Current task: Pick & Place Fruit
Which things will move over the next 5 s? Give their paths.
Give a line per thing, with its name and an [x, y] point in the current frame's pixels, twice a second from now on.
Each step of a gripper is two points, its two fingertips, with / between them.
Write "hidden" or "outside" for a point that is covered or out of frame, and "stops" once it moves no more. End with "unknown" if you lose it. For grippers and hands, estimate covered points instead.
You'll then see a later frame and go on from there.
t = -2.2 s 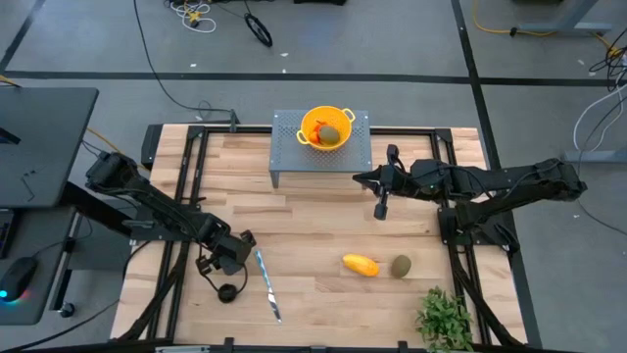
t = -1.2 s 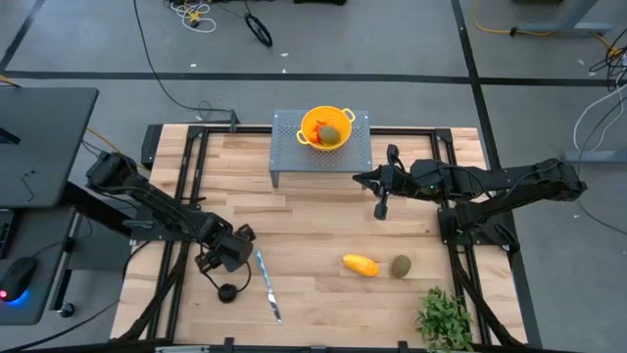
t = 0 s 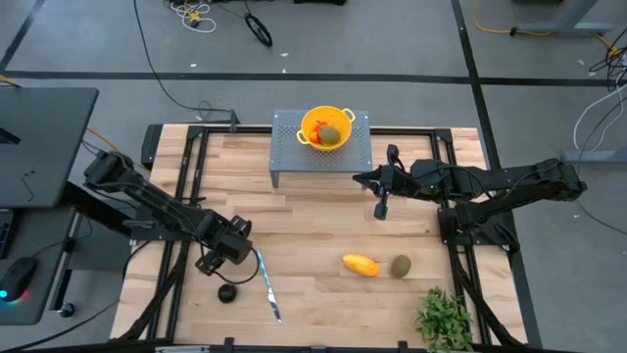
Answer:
robot's left gripper: [237, 245]/[225, 259] [234, 241]/[225, 258] [230, 238]/[231, 256] [225, 240]/[233, 254] [220, 241]/[232, 252] [222, 243]/[232, 256] [224, 244]/[232, 259] [229, 244]/[236, 259] [225, 247]/[232, 262] stops

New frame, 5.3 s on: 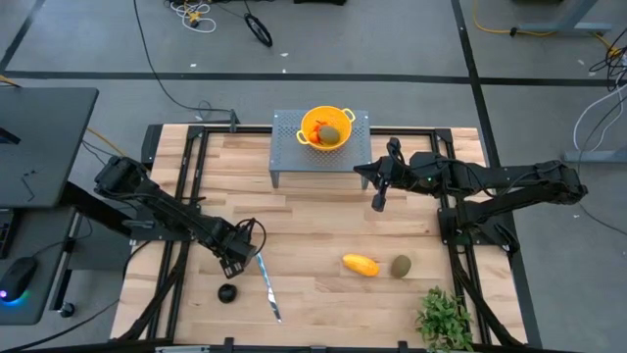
small orange pear: hidden hidden hidden hidden hidden hidden [267, 218] [277, 203] [287, 188] [291, 165] [291, 138]
robot's left gripper: [227, 250]/[231, 259] [227, 250]/[230, 259] [226, 251]/[228, 259] [231, 248]/[232, 257] [245, 237]/[246, 246] [258, 227]/[258, 236] [267, 218]/[267, 228] [276, 205]/[277, 215] [287, 196]/[288, 205] [292, 156]/[294, 166] [293, 138]/[296, 147]

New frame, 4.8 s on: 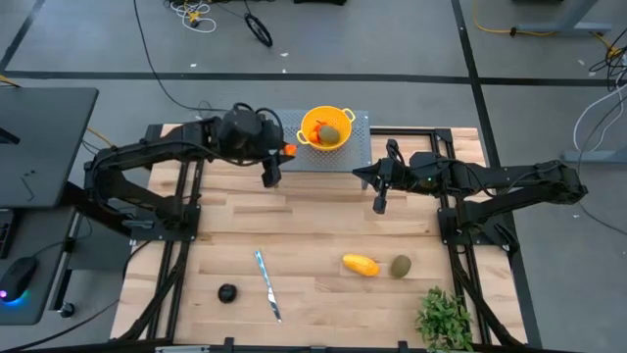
small orange pear: [290, 150] [292, 120] [299, 112] [306, 104] [312, 100] [316, 108] [317, 113] [317, 114] [317, 117] [315, 122] [313, 126]
robot's left gripper: [291, 147]/[293, 156] [294, 117]/[298, 125] [293, 102]/[298, 111] [311, 99]/[315, 107] [310, 96]/[314, 104] [318, 111]/[321, 118] [317, 112]/[321, 119] [315, 119]/[319, 125] stops

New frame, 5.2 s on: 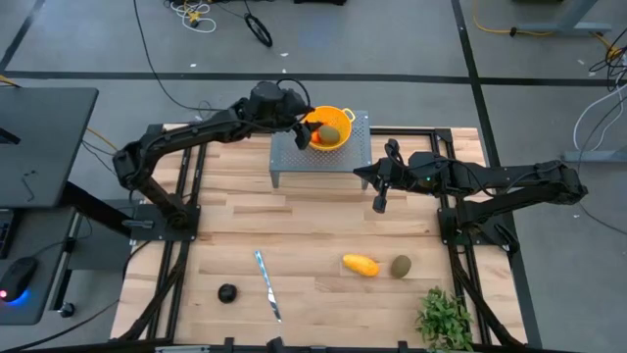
robot's left gripper: [315, 111]/[322, 125] [318, 117]/[323, 129] [326, 139]/[328, 147] [327, 151]/[328, 155] [323, 177]/[323, 177] [308, 182]/[308, 183] [304, 195]/[303, 195] [291, 206]/[291, 207] [271, 191]/[271, 191] [234, 162]/[234, 162] [230, 162]/[230, 162]
robot's right gripper: [353, 172]/[354, 170] [353, 172]/[354, 170] [353, 172]/[354, 170] [353, 172]/[354, 170] [353, 172]/[354, 171] [353, 172]/[353, 170] [352, 178]/[352, 176] [352, 191]/[352, 189] stops

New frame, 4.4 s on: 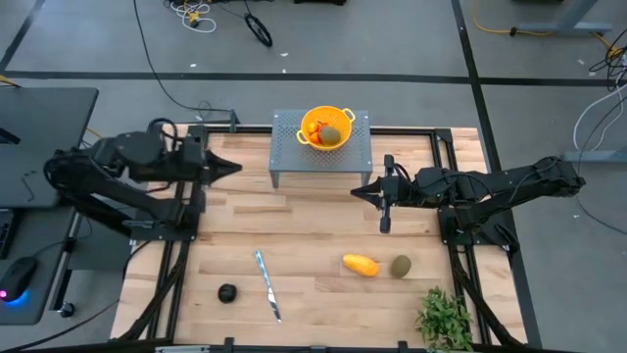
robot's left gripper: [241, 167]/[241, 167] [228, 159]/[228, 159] [219, 162]/[219, 162] [208, 155]/[208, 155] [208, 155]/[208, 155] [208, 154]/[208, 154] [207, 151]/[207, 151] stops
robot's right gripper: [351, 193]/[351, 191] [351, 193]/[351, 191] [351, 191]/[351, 189] [351, 193]/[351, 191] [352, 204]/[352, 203] [360, 235]/[359, 233] [373, 256]/[373, 254] [383, 255]/[383, 253] [391, 255]/[390, 251] [393, 264]/[386, 246] [400, 273]/[388, 251]

